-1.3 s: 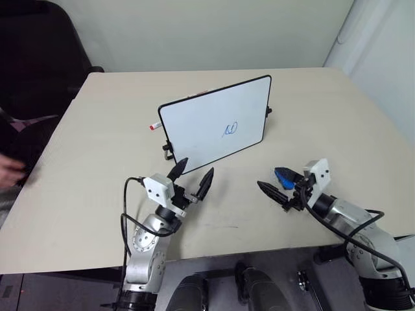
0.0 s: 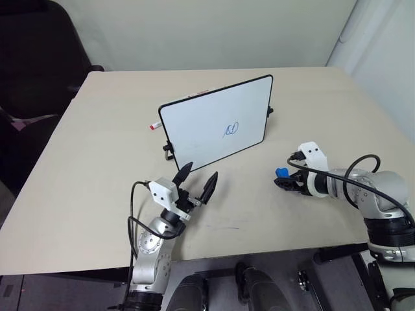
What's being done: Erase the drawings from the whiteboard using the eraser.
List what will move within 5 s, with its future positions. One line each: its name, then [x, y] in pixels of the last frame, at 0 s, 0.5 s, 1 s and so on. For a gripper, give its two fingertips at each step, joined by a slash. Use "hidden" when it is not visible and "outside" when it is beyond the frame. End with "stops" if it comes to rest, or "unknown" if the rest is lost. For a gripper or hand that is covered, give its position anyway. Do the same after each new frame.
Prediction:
blue eraser: [285, 179] [273, 168] [243, 145] [225, 135] [216, 139] [207, 144] [216, 129] [217, 131] [216, 135] [215, 133] [239, 141]
left gripper: [193, 162]/[217, 172] [189, 162]/[214, 171] [184, 161]/[209, 170] [180, 161]/[206, 170] [178, 162]/[204, 170] [177, 162]/[203, 170] [176, 162]/[202, 171] [175, 162]/[201, 171] [175, 161]/[201, 170] [178, 160]/[203, 169] [180, 159]/[205, 168]
right gripper: [274, 181]/[288, 175] [268, 171]/[277, 166] [237, 149]/[247, 145] [220, 138]/[229, 135] [211, 143]/[221, 139] [203, 147]/[212, 143] [211, 133]/[220, 129] [213, 134]/[222, 131] [211, 139]/[220, 135] [210, 137]/[219, 133] [234, 145]/[243, 140]

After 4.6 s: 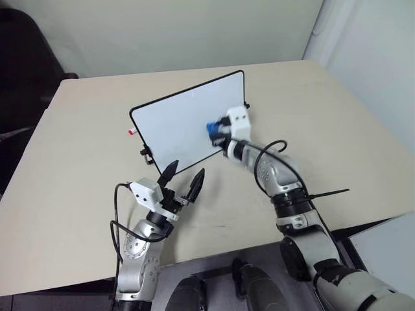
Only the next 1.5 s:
blue eraser: [215, 133] [245, 143] [266, 164] [273, 177]
left gripper: [178, 160]/[204, 168] [180, 159]/[206, 168] [186, 159]/[211, 168] [190, 159]/[215, 168]
right gripper: [210, 136]/[219, 132] [240, 147]/[249, 142] [259, 165]/[270, 161] [265, 161]/[283, 154]

